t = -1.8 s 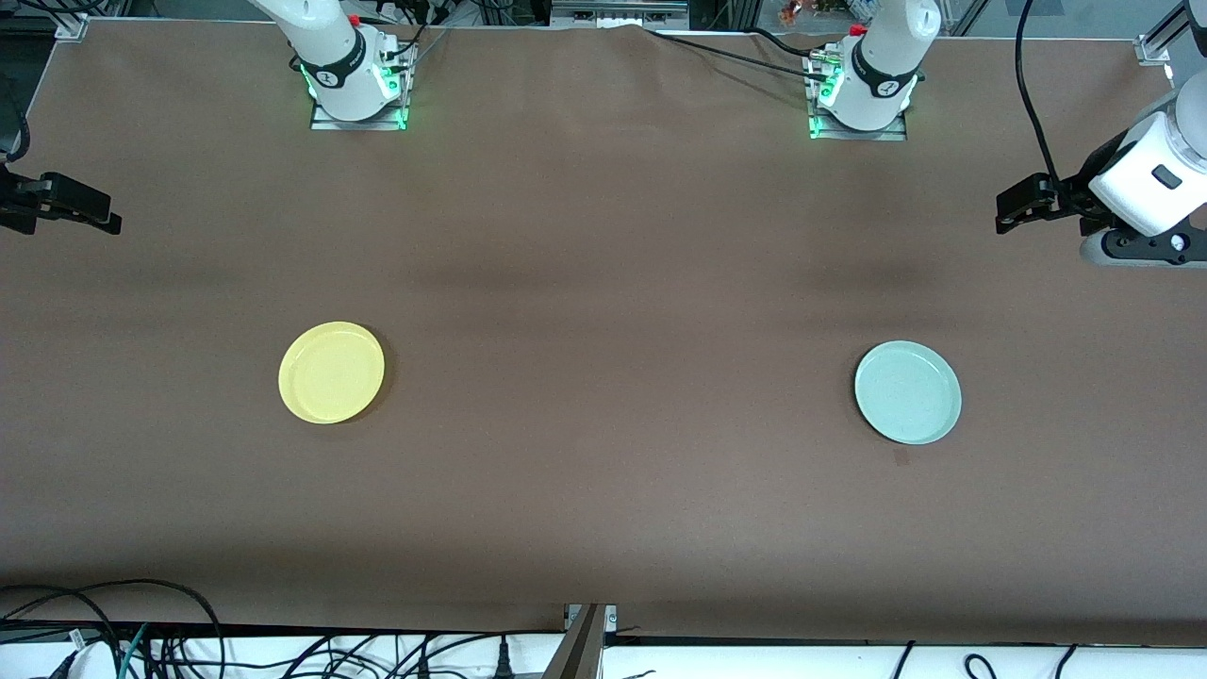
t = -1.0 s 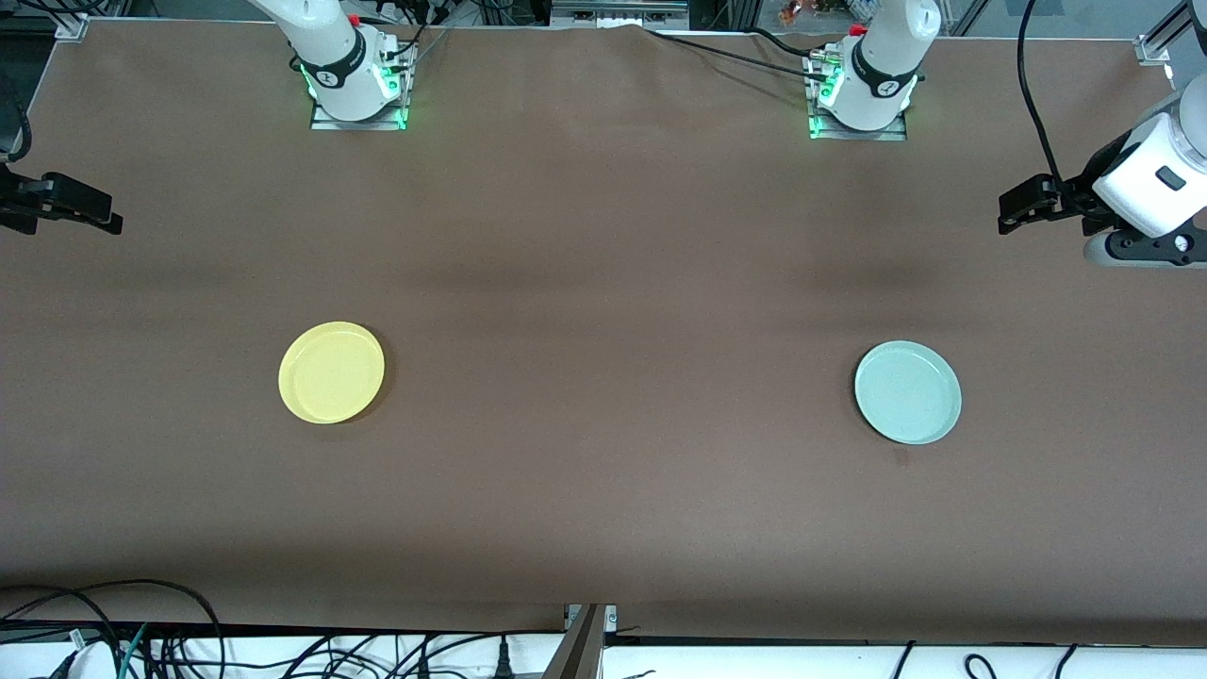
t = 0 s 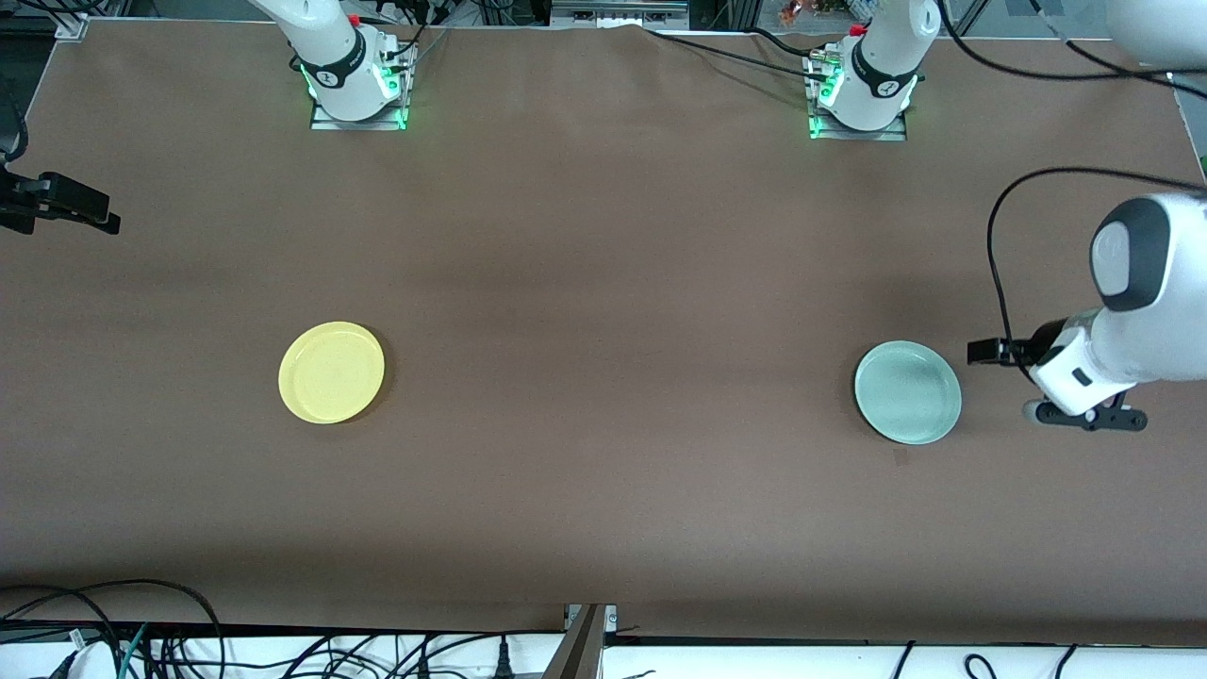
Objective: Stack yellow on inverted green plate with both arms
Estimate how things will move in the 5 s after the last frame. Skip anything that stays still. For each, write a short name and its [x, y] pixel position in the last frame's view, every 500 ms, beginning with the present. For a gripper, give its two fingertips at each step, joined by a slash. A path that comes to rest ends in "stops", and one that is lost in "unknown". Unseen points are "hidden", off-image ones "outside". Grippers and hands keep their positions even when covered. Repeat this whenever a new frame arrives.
green plate: [907, 392] [907, 392] [907, 392] [906, 383] [898, 375] [868, 366] [815, 340] [792, 307] [771, 297] [749, 296] [727, 295]
robot's left gripper: [971, 358]/[1032, 364] [955, 392]/[1006, 409] [937, 390]/[982, 409] [943, 396]/[954, 402] [957, 406]/[959, 407] [919, 389]/[920, 390] [872, 353]/[874, 354] [832, 306]/[833, 306] [793, 294]/[794, 294] [737, 283]/[737, 283] [727, 273]/[727, 273]
robot's right gripper: [35, 226]/[113, 226] [35, 226]/[113, 226] [36, 226]/[114, 226] [37, 226]/[114, 226] [37, 226]/[114, 226] [36, 226]/[114, 226] [34, 226]/[112, 226] [31, 227]/[109, 224] [37, 231]/[114, 228] [44, 239]/[120, 236] [39, 249]/[111, 251]

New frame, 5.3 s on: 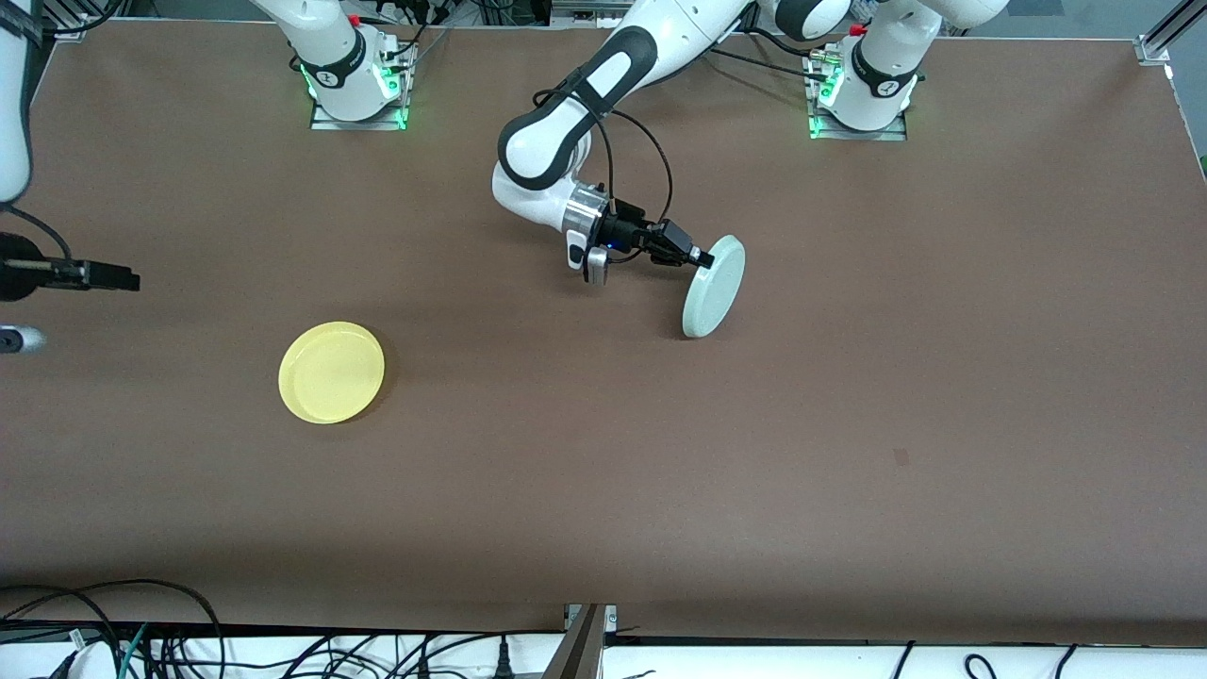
green plate: [713, 287] [713, 289] [706, 287] [702, 296] [707, 315] stops
yellow plate: [332, 372] [332, 372] [332, 372] [332, 372] [332, 372] [332, 372] [332, 372] [346, 370] [451, 359] [556, 348] [656, 337]
robot's left gripper: [713, 263]/[713, 263] [712, 264]/[712, 264] [694, 267]/[698, 263] [652, 278]/[677, 276] [639, 305]/[677, 309] [683, 332]/[737, 342] [843, 380]/[914, 385] [1014, 368]/[1091, 362] [1011, 293]/[1089, 290] [1001, 275]/[1076, 272] [997, 277]/[1071, 274]
robot's right gripper: [68, 281]/[135, 283] [120, 321]/[180, 323] [162, 336]/[216, 338] [203, 340]/[250, 345] [234, 351]/[276, 359] [255, 355]/[295, 364] [270, 357]/[300, 364] [289, 362]/[290, 363] [351, 378]/[352, 378] [495, 352]/[496, 353] [612, 321]/[613, 321]

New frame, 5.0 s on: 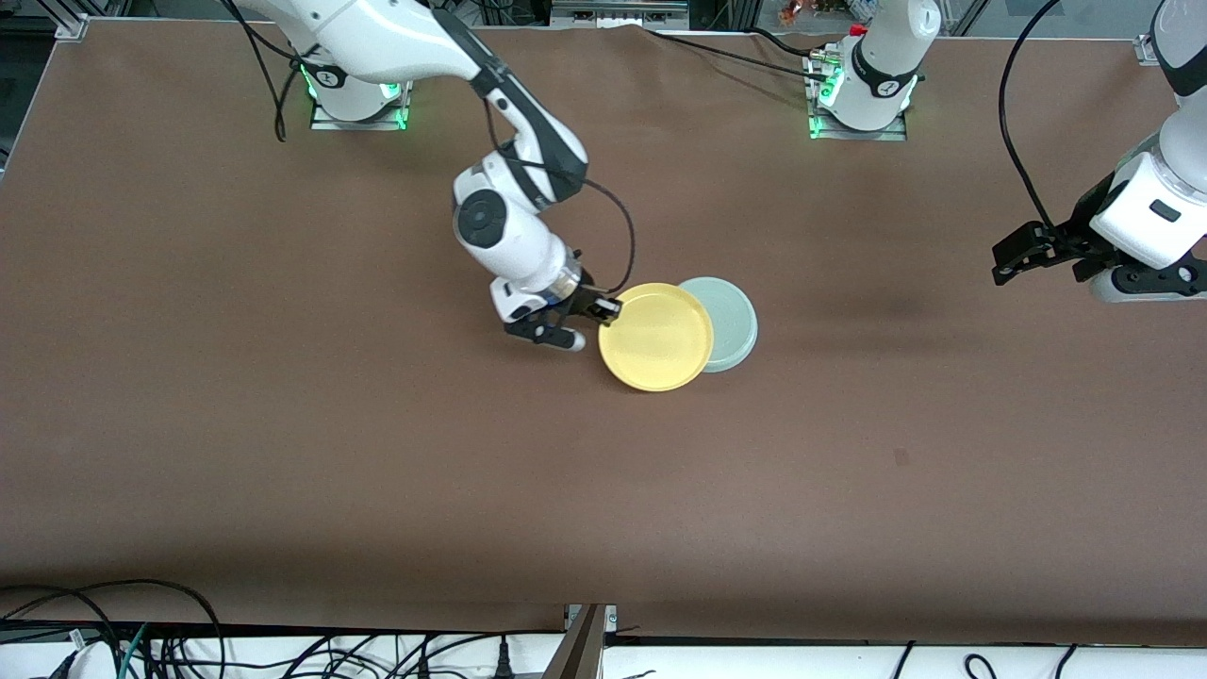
yellow plate: [654, 338] [679, 327] [703, 317] stops
robot's right gripper: [607, 322]/[608, 322] [643, 313]/[644, 314] [659, 303]/[660, 304] [661, 301]/[662, 301] [658, 305]/[671, 308] [596, 330]/[646, 339] [432, 367]/[492, 365] [236, 342]/[298, 340] [87, 242]/[163, 244] [46, 192]/[123, 197] [58, 187]/[138, 191]

